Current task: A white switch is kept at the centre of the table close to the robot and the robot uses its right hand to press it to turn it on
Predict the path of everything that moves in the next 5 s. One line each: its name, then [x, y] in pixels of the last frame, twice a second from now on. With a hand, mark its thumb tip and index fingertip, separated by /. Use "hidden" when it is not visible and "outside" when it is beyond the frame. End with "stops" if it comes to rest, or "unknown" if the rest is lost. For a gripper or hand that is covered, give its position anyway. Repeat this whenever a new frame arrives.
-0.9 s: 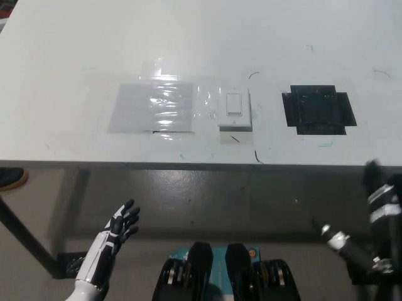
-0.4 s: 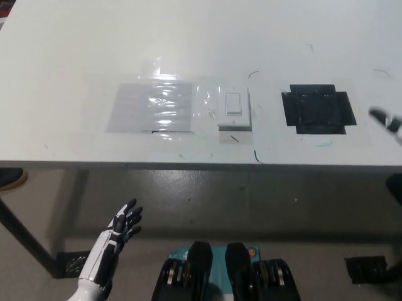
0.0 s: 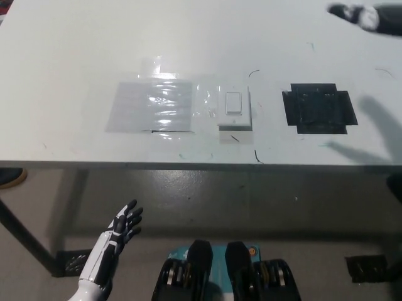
right robot hand: [329, 9]/[386, 0] [243, 4]/[251, 0] [220, 41]/[198, 0] [235, 73]/[203, 19] [244, 121]/[216, 77] [252, 137]/[227, 96] [252, 139]/[229, 98] [250, 138]/[226, 97] [247, 140]/[224, 99] [244, 143]/[221, 103] [243, 147]/[219, 107]

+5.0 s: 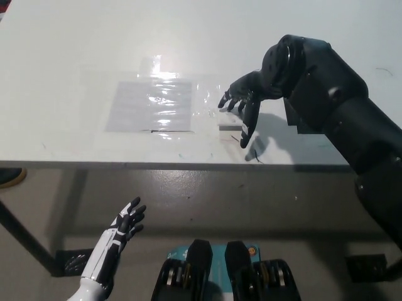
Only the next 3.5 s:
left robot hand: [127, 215]/[139, 198] [126, 216]/[138, 199] [127, 215]/[139, 199] [128, 210]/[139, 194] [129, 201]/[140, 186] [129, 189]/[141, 174] [128, 185]/[140, 170] [126, 198]/[138, 182]
right robot hand: [243, 147]/[219, 107] [239, 144]/[217, 103] [263, 46]/[274, 17] [345, 52]/[379, 3] [385, 150]/[389, 47] [344, 214]/[375, 124] [313, 232]/[348, 167] [298, 252]/[330, 192]

